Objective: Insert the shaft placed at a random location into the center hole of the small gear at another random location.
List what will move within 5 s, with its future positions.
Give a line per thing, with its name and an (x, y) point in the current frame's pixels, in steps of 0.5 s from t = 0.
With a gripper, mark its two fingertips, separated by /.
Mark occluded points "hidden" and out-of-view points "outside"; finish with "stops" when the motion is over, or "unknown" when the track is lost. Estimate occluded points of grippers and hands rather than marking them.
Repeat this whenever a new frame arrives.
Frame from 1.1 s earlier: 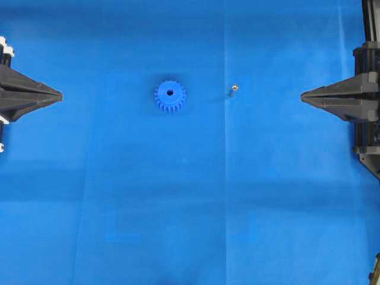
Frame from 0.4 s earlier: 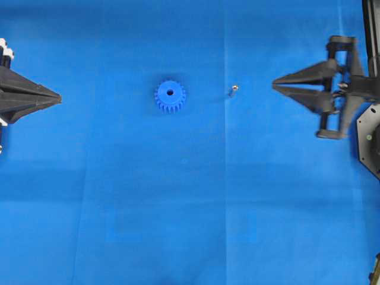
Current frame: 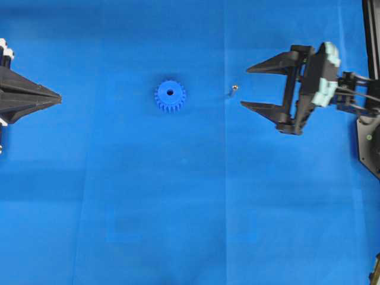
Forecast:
small metal shaft: (233, 90) (233, 90) (234, 89) (237, 83) (227, 78) (193, 78) (170, 82) (169, 87) (168, 90) (168, 92) (168, 95)
robot's right gripper: (244, 99)/(252, 68) (228, 95)/(240, 70) (233, 84)/(235, 79) (235, 80)/(236, 77) (232, 75)/(233, 72) (184, 76)/(186, 72) (164, 78)/(165, 74) (164, 85)/(165, 81) (166, 88)/(167, 85) (165, 90)/(167, 87) (162, 104)/(172, 73)

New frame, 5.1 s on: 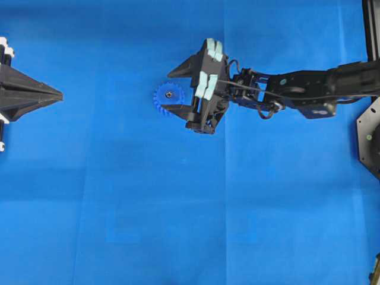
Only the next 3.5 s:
robot's right gripper: (160, 100)/(171, 70) (164, 85)/(174, 50) (186, 92)/(195, 58) (247, 98)/(254, 63) (259, 100)/(266, 64) stops

